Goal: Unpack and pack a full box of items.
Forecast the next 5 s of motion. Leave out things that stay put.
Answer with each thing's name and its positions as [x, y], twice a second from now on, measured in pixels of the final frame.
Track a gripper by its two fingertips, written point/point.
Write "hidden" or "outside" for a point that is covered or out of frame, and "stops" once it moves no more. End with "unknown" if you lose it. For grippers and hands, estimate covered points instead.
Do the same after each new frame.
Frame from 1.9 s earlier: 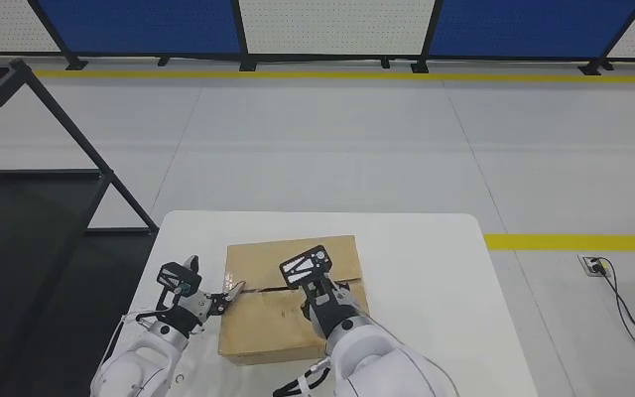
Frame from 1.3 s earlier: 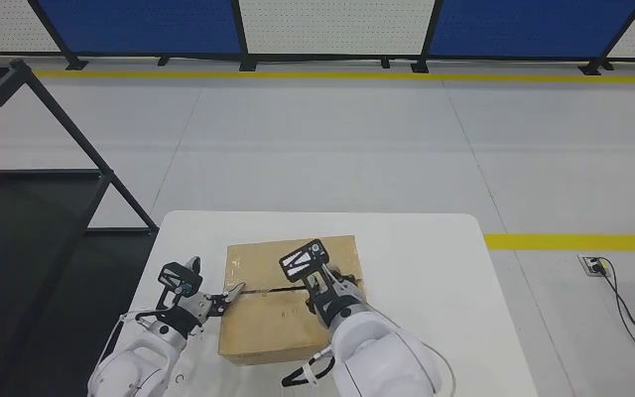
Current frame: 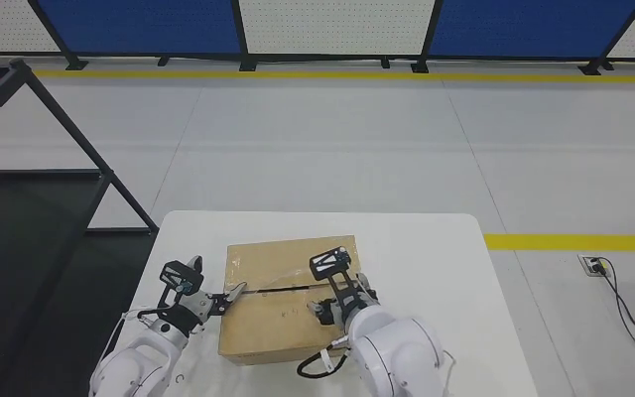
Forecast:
left gripper: [199, 256]/[246, 283] [198, 256]/[245, 283] [192, 257]/[239, 282] [189, 258]/[237, 282] [187, 259]/[235, 284] [184, 261]/[232, 285] [182, 261]/[230, 285] [180, 262]/[228, 285] [178, 262]/[227, 285] [177, 261]/[225, 286] [165, 260]/[217, 283]
right gripper: [310, 304]/[360, 275] [327, 292]/[356, 274] [334, 277]/[355, 263] [335, 271]/[347, 261] [334, 274]/[347, 264] [329, 279]/[341, 271] [326, 282]/[348, 268] [323, 286]/[354, 264] [321, 287]/[361, 260] [320, 285]/[369, 253] [317, 280]/[367, 246]

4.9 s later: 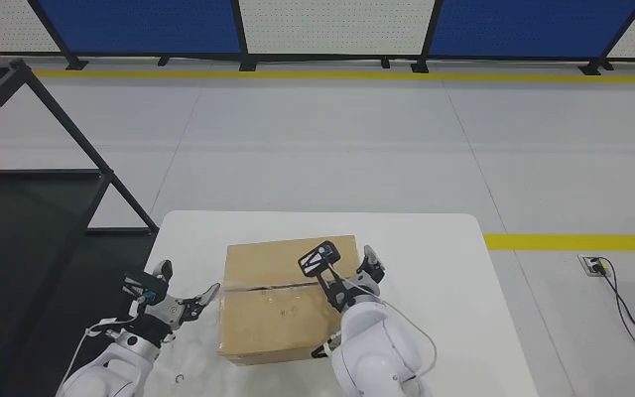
clear tape strip: [295, 284] [295, 284] [295, 283] [293, 283] [277, 245] [340, 239] [357, 242] [360, 245] [361, 246] [361, 245] [341, 225]
left gripper: [168, 260]/[219, 284] [153, 258]/[208, 280] [146, 259]/[202, 279] [140, 255]/[200, 275] [149, 255]/[207, 277] [153, 258]/[211, 282] [162, 260]/[217, 285] [173, 261]/[225, 287] [185, 261]/[234, 289] [185, 262]/[235, 289] [169, 264]/[221, 287]
right gripper: [317, 280]/[367, 246] [317, 280]/[366, 247] [322, 277]/[373, 243] [317, 275]/[368, 245] [316, 263]/[370, 226] [309, 256]/[363, 221] [338, 237]/[396, 222] [358, 233]/[414, 229] [379, 259]/[392, 276] [371, 258]/[383, 275] [349, 222]/[356, 235]

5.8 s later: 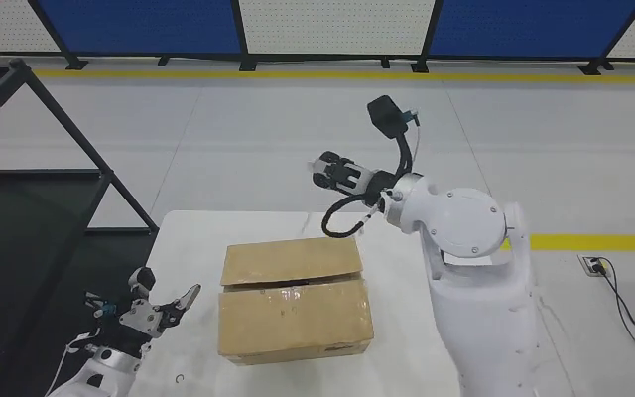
clear tape strip: [309, 192] [264, 194] [229, 200] [232, 222] [251, 231] [267, 238] [279, 245] [290, 251] [296, 257] [297, 267] [296, 278]
left gripper: [144, 268]/[199, 285] [141, 270]/[194, 284] [134, 271]/[187, 280] [119, 268]/[177, 269] [142, 264]/[195, 271] [169, 261]/[220, 274] [183, 260]/[233, 276] [188, 261]/[237, 277] [191, 260]/[240, 277] stops
right gripper: [313, 164]/[314, 171] [275, 164]/[276, 170] [249, 171]/[250, 176] [267, 207]/[268, 213] [286, 232]/[287, 236] [301, 243]/[302, 248] [318, 252]/[319, 257] [338, 259]/[339, 264] [351, 265]/[352, 270] [360, 266]/[362, 275] [378, 244]/[385, 268]

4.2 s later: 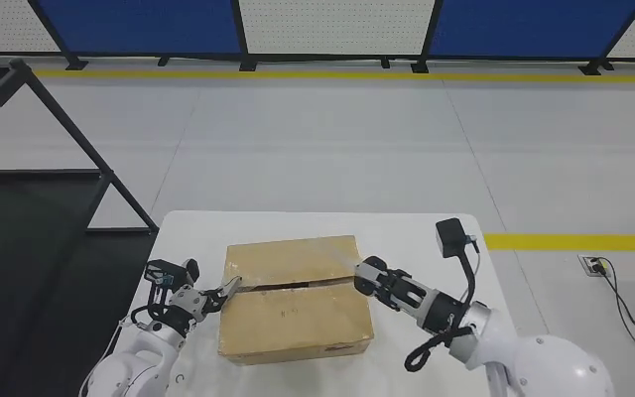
clear tape strip: [298, 259] [297, 272] [296, 283] [296, 287] stops
right gripper: [355, 267]/[355, 272] [363, 265]/[366, 277] [389, 230]/[398, 263] [369, 220]/[387, 256] [304, 248]/[313, 265] [267, 272]/[273, 280] [258, 279]/[262, 286] [269, 280]/[272, 286] [290, 280]/[293, 286] [314, 279]/[316, 285] [343, 279]/[345, 285]

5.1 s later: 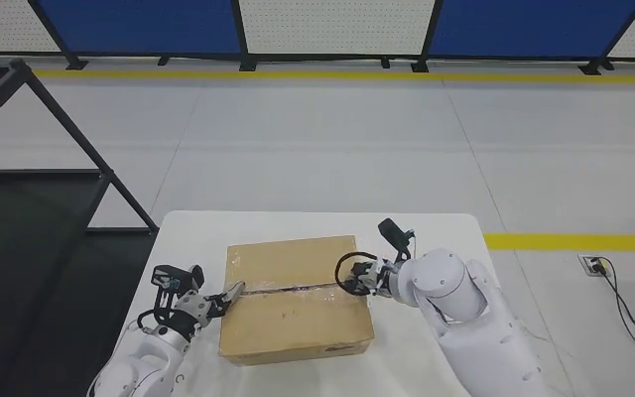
cardboard box: [295, 300] [296, 300] [298, 300] [300, 300] [300, 300] [306, 302] [309, 305] [306, 305] stops
clear tape strip: [297, 291] [298, 291] [299, 291] [301, 291] [302, 291] [307, 293] [310, 294] [307, 294] stops
left gripper: [197, 266]/[244, 282] [198, 266]/[245, 283] [196, 264]/[244, 281] [189, 262]/[238, 277] [180, 263]/[229, 275] [186, 264]/[235, 278] [190, 266]/[239, 281] [192, 267]/[240, 282] [177, 269]/[227, 280] [139, 275]/[196, 276] [120, 278]/[179, 274]
right gripper: [349, 279]/[351, 285] [367, 289]/[368, 295] [355, 286]/[356, 292] [331, 284]/[333, 290] [335, 289]/[337, 295] [369, 292]/[370, 298] [380, 285]/[381, 291] [378, 288]/[379, 294] [351, 289]/[352, 295] [292, 289]/[294, 295] [256, 290]/[258, 296]

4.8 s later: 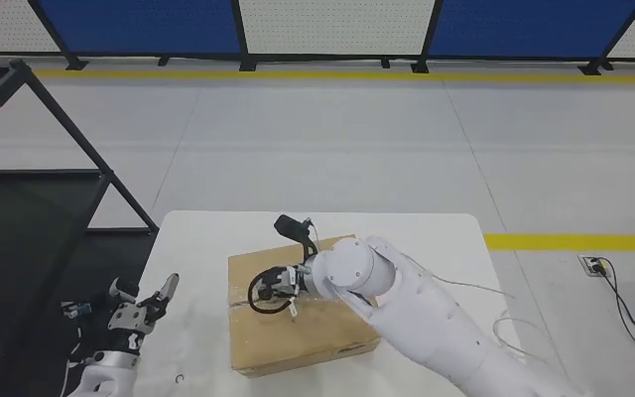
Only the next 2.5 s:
left gripper: [117, 279]/[177, 274] [124, 277]/[182, 275] [135, 272]/[191, 273] [142, 269]/[197, 271] [147, 267]/[200, 270] [151, 266]/[204, 269]
right gripper: [257, 289]/[259, 295] [253, 292]/[255, 298] [265, 293]/[267, 299] [290, 292]/[292, 298] [316, 288]/[318, 294] [342, 285]/[344, 291]

